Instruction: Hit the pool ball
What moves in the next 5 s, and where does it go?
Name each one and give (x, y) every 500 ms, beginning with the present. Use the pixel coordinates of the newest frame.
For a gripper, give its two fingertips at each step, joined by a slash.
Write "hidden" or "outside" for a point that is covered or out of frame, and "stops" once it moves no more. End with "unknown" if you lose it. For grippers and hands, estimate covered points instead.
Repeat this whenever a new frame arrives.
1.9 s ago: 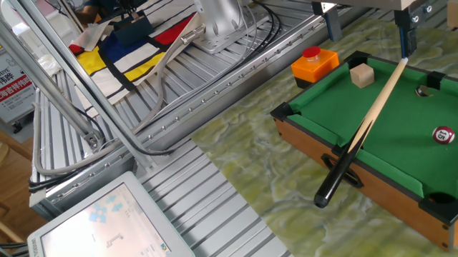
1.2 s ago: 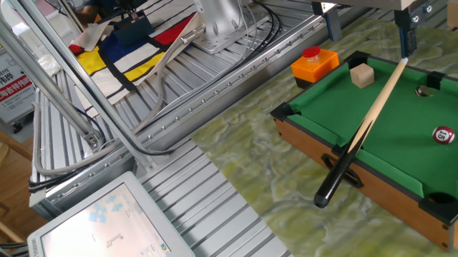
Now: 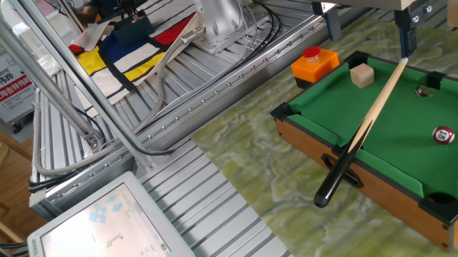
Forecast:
parallel gripper with blue fingertips: (336, 40)/(405, 57) (341, 46)/(404, 58) (347, 48)/(390, 56) (348, 48)/(374, 51) (351, 48)/(356, 49) (354, 50)/(360, 51) (354, 51)/(360, 52) (356, 52)/(361, 54) (357, 52)/(363, 54) (359, 52)/(364, 54) (362, 51)/(368, 52)

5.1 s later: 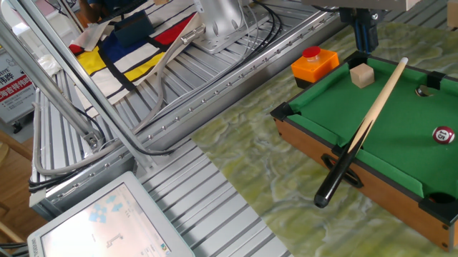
parallel gripper with blue fingertips: (363, 51)/(369, 52) (365, 50)/(370, 52) (363, 47)/(369, 49) (361, 45)/(366, 47) (360, 47)/(365, 49) (361, 44)/(367, 46) (365, 36)/(370, 37) (369, 27)/(374, 28) (359, 41)/(364, 41) (354, 56)/(361, 57) (353, 58)/(359, 59)

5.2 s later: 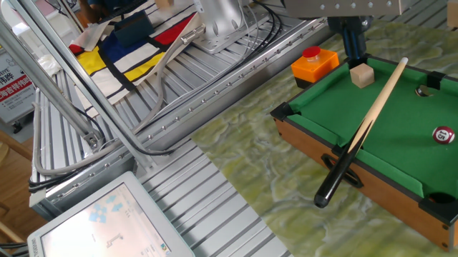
parallel gripper with blue fingertips: (352, 59)/(359, 59) (353, 60)/(359, 60) (336, 93)/(342, 94) (338, 100)/(344, 101) (340, 108)/(346, 109) (342, 116)/(348, 116) (350, 116)/(356, 116) (339, 117)/(368, 118) (343, 120)/(373, 123) (347, 124)/(372, 127) (349, 128)/(370, 131)

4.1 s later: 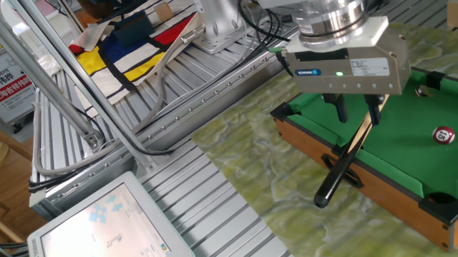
parallel gripper with blue fingertips: (345, 121)/(374, 124) (347, 125)/(372, 128) (349, 128)/(369, 131) (351, 132)/(366, 135) (350, 133)/(365, 135) (348, 133)/(363, 136) (349, 133)/(364, 136) (351, 133)/(365, 136) (353, 132)/(367, 136) stops

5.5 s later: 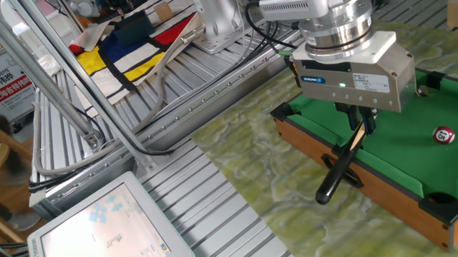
wooden pool cue with black handle: (361, 130) (364, 120) (364, 121) (364, 122) (364, 121) stops
parallel gripper with blue fingertips: (356, 130)/(369, 133) (356, 124)/(368, 128) (356, 123)/(369, 128) (357, 123)/(370, 127) (357, 121)/(370, 126) (356, 120)/(368, 124) (353, 120)/(377, 127) (343, 122)/(369, 129) (333, 128)/(358, 136) (335, 133)/(353, 139) (339, 134)/(352, 139)

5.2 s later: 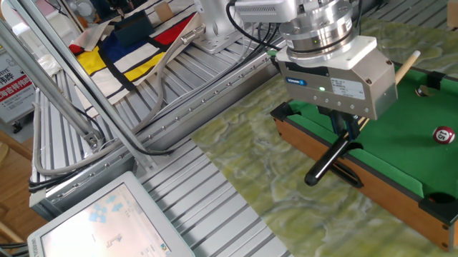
parallel gripper with blue fingertips: (339, 134)/(352, 139) (337, 135)/(350, 140) (328, 136)/(354, 146) (329, 133)/(354, 143) (336, 133)/(351, 139) (337, 135)/(350, 140) (333, 135)/(346, 140) (332, 134)/(353, 142) (333, 132)/(359, 141) (336, 128)/(361, 136) (334, 119)/(361, 127)

